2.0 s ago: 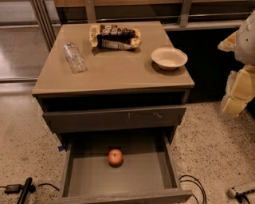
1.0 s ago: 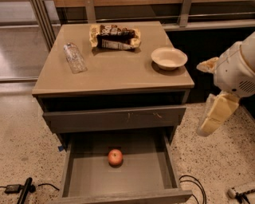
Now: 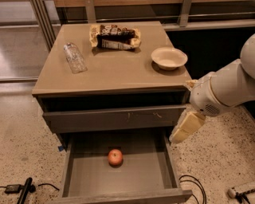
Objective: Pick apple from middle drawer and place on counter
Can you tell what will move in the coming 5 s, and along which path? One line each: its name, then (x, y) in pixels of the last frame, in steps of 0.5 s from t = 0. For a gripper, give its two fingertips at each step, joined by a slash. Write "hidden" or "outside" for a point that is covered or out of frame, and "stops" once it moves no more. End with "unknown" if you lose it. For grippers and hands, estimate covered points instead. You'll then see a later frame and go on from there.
robot gripper: (184, 83)/(173, 141) (176, 92)/(164, 145) (167, 101)/(156, 148) (162, 106)/(150, 151) (164, 105)/(149, 154) (164, 106)/(148, 156) (161, 108)/(147, 158) (155, 122)/(142, 168) (149, 129)/(137, 172) (143, 132)/(132, 173) (138, 134)/(128, 174)

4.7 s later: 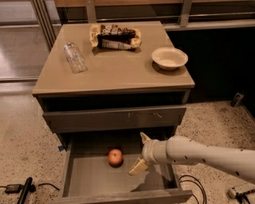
robot gripper: (141, 133)/(131, 173) (137, 134)/(127, 174) (133, 135)/(122, 175) (129, 137)/(119, 175) (127, 138)/(116, 176) (124, 140)/(114, 176) (123, 142)/(113, 177) (122, 143)/(111, 177) (120, 145)/(110, 174) (118, 148)/(110, 171) (116, 150)/(110, 168)

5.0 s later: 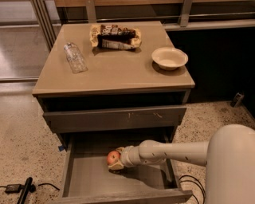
red apple: (114, 159) (114, 159) (117, 159) (120, 156) (124, 152) (127, 141) (131, 130) (142, 112) (145, 102) (143, 97) (138, 87)
robot gripper: (116, 150)/(110, 168) (115, 151)/(110, 169) (117, 150)/(112, 168) (120, 148)/(115, 166) (123, 143)/(119, 162) (127, 131)/(123, 153) (131, 119)/(126, 143) (141, 100)/(136, 124) (144, 91)/(139, 115) (143, 85)/(137, 109) (136, 76)/(133, 101)

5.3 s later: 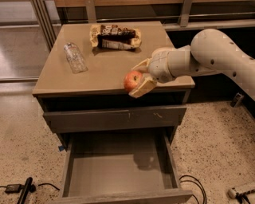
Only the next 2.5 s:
red apple: (134, 81) (130, 74) (125, 68) (120, 63) (116, 59) (116, 56)
robot gripper: (132, 70)/(131, 95) (129, 62)/(126, 87) (124, 57)/(121, 81) (119, 53)/(116, 76) (114, 49)/(112, 71) (114, 46)/(111, 68)

